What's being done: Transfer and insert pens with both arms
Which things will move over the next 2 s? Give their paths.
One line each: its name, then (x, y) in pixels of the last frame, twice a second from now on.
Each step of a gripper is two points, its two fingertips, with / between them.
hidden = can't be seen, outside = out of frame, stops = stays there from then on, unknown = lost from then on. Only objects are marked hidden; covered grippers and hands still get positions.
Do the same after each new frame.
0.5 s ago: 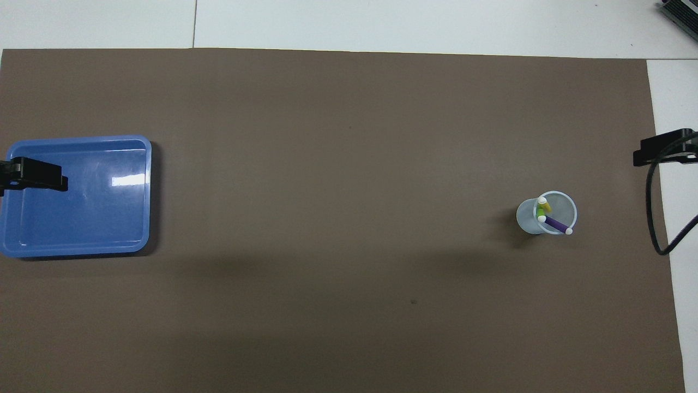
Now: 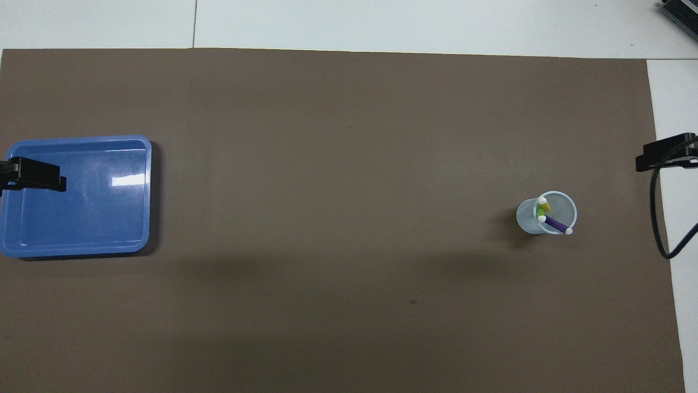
robot's right gripper: outside/(640, 167) (680, 168)/(618, 169) (681, 175)/(620, 177) outside/(636, 178) outside/(638, 177)

